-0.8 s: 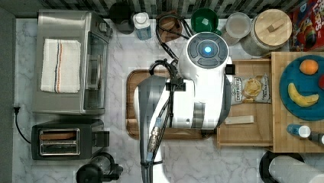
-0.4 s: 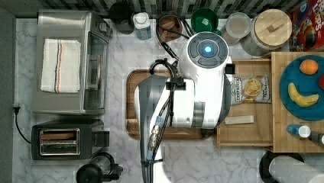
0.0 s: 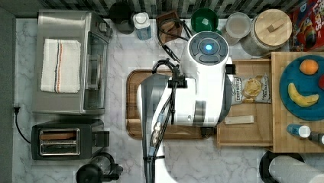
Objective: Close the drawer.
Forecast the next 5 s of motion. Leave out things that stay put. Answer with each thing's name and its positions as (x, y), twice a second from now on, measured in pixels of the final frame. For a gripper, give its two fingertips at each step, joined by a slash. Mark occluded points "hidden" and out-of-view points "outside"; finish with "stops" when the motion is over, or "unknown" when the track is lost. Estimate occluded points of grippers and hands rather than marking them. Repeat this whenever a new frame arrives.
wooden drawer with black handle: (244, 103) (244, 103) (244, 103) (244, 103) (244, 103) (244, 103) (245, 103) (250, 103) (258, 103) (268, 103) (289, 102)
bag of potato chips: (248, 90) (248, 90) (248, 90) (248, 90) (248, 90) (248, 90) (249, 90) (253, 90) (260, 90) (267, 89) hidden
slim beige packet: (239, 120) (239, 120) (239, 120) (239, 120) (239, 120) (239, 120) (240, 120) (244, 120) (252, 120) (258, 120) hidden
gripper: (192, 89)/(186, 84) (197, 92)/(177, 83) (188, 92)/(171, 89) (180, 98)/(175, 98) (179, 101)/(175, 101) (181, 101)/(177, 102) (189, 98)/(185, 98) (206, 107)/(202, 108) (214, 108)/(210, 109) (223, 105)/(219, 105) (244, 103)/(240, 104)

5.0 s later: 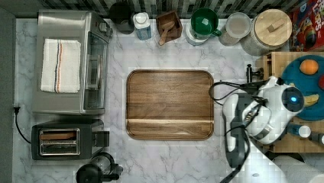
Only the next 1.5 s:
wooden drawer with black handle: (289, 102) (294, 102) stops
gripper: (244, 103)/(240, 104) (254, 102)/(250, 102) stops

